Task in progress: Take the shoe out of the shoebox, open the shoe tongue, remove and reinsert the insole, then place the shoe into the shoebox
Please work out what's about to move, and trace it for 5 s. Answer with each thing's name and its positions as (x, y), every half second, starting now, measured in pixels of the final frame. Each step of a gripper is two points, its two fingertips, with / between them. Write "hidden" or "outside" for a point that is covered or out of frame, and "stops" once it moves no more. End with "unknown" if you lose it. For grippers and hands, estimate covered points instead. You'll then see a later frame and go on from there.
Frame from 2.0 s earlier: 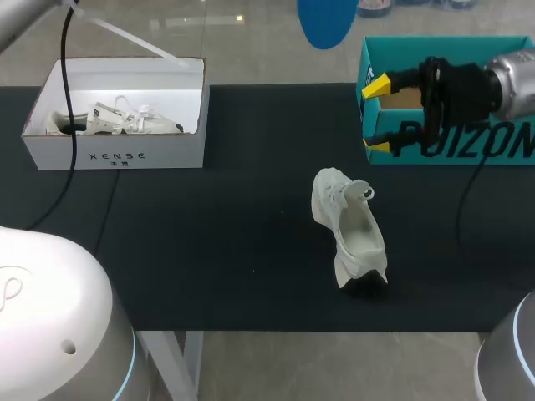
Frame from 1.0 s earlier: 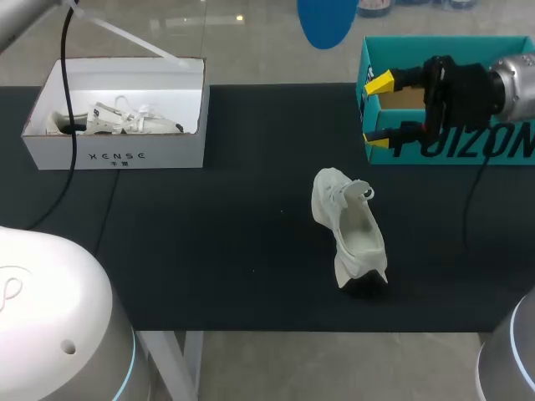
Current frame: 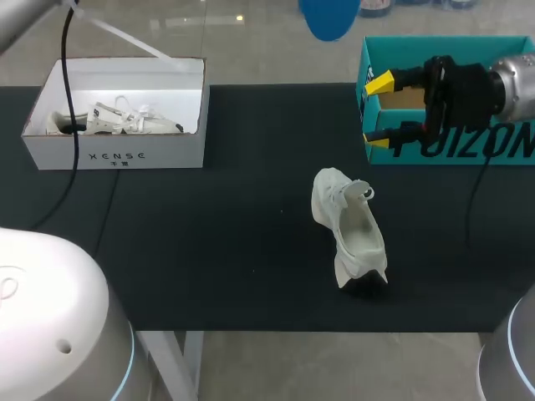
black and blue insole: (328, 7) (314, 13) (305, 51) (301, 66) (307, 77) (312, 100) (299, 129) (315, 127) (331, 124) (345, 122) (353, 124)
robot's left gripper: outside outside (288, 39)/(288, 42) (289, 57)/(288, 60) (288, 60)/(288, 62) (307, 99)/(307, 102) (296, 134)/(295, 136) (303, 135)/(302, 138) (319, 130)/(318, 132) (344, 122)/(342, 124) (360, 122)/(358, 124)

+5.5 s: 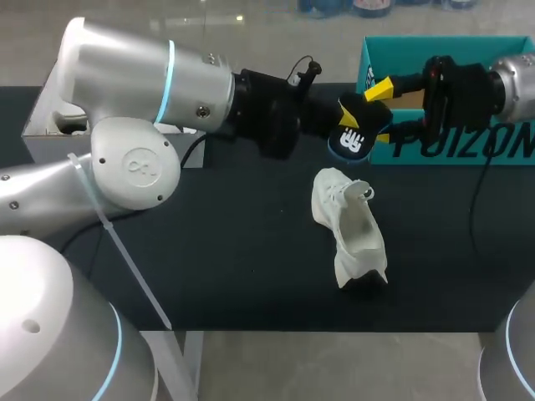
black and blue insole: (360, 125) (365, 114) (365, 117) (364, 118) (364, 118) (364, 118) (364, 118) (364, 118) (364, 118) (365, 118) (370, 119)
robot's left gripper: (355, 127)/(353, 129) (358, 129)/(357, 131) (363, 130)/(355, 144) (334, 98)/(307, 145) (316, 49)/(277, 96) (330, 41)/(278, 75) (333, 46)/(276, 68) (336, 45)/(278, 62) (361, 42)/(302, 52) (366, 39)/(306, 47) (366, 39)/(307, 46)
robot's right gripper: (366, 99)/(365, 132) (366, 114)/(366, 117) (365, 115)/(365, 117) (365, 115)/(365, 117) (365, 115)/(365, 117) (365, 114)/(365, 117) (365, 114)/(365, 117) (365, 114)/(365, 117) (365, 114)/(365, 117) (366, 113)/(366, 116) (373, 115)/(373, 117)

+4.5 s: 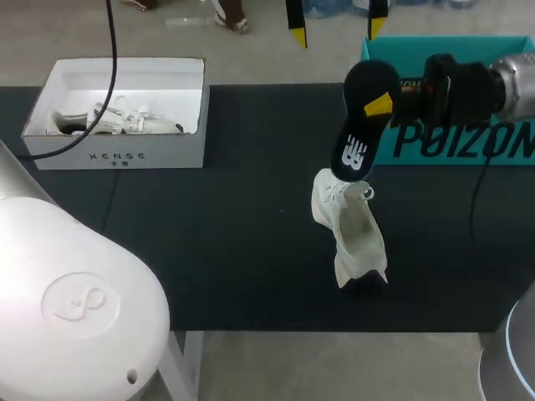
black and blue insole: (365, 118) (370, 119) (376, 119) stops
robot's left gripper: (366, 39)/(306, 47) (366, 39)/(307, 46) (366, 39)/(307, 46) (387, 32)/(324, 44) (339, 59)/(282, 75) (299, 84)/(256, 109) (286, 73)/(266, 115) (290, 82)/(284, 130) (302, 86)/(293, 133) (341, 87)/(330, 132) (360, 94)/(352, 128)
robot's right gripper: (366, 113)/(366, 116) (373, 115)/(373, 117) stops

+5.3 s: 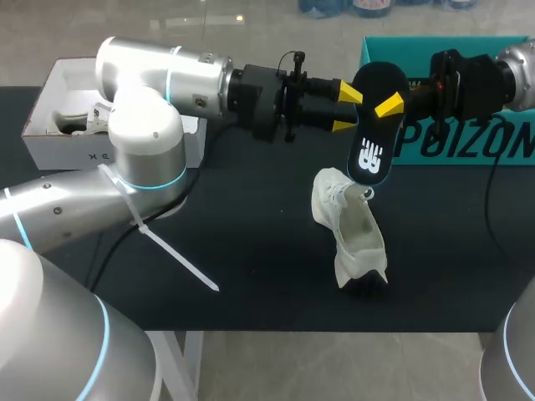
black and blue insole: (376, 119) (376, 119) (376, 119) (364, 129) (354, 137) (355, 140) (347, 137) stops
robot's left gripper: (361, 103)/(357, 120) (369, 103)/(365, 120) (369, 112)/(369, 114) (357, 120)/(356, 122) (346, 128)/(345, 130) (346, 130)/(346, 132) (339, 127)/(338, 129) stops
robot's right gripper: (377, 115)/(377, 118) (377, 115)/(377, 118) (377, 115)/(377, 118) (419, 93)/(422, 120) (453, 92)/(472, 120) (447, 95)/(478, 108) (447, 145)/(480, 135) (450, 159)/(485, 149) stops

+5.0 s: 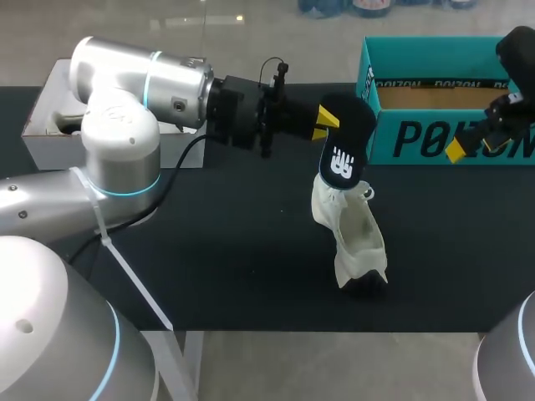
black and blue insole: (345, 139) (345, 139) (348, 165) (338, 197) (336, 219) (345, 229) (353, 242) (359, 242) (359, 242) (359, 243) (357, 246)
robot's left gripper: (338, 128)/(337, 130) (338, 128)/(337, 130) (339, 155)/(339, 157) (329, 190)/(328, 192) (324, 214)/(324, 216) (338, 221)/(337, 223) (345, 235)/(344, 237) (352, 235)/(351, 237) (352, 235)/(352, 237) (352, 236)/(351, 238) (349, 242)/(348, 244)

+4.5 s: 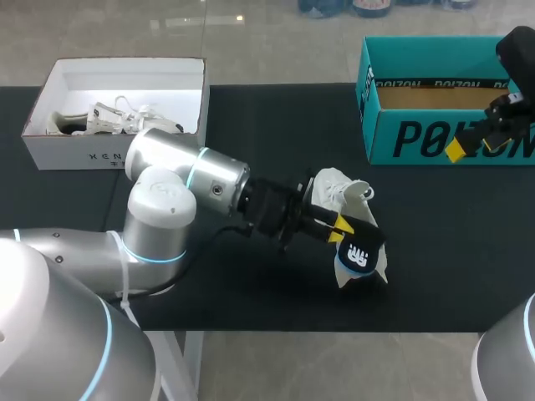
black and blue insole: (359, 243) (357, 246) (364, 246) (359, 241) (352, 238) (354, 236) (358, 236) (358, 232) (360, 226) (362, 229) (363, 230)
robot's left gripper: (352, 236)/(351, 238) (349, 242)/(348, 244) (356, 242)/(355, 244) (350, 236)/(350, 238) (344, 237)/(343, 239) (350, 224)/(344, 241) (358, 226)/(351, 243) (355, 240)/(354, 241) (359, 232)/(358, 234) (363, 227)/(356, 242) (363, 224)/(355, 242)

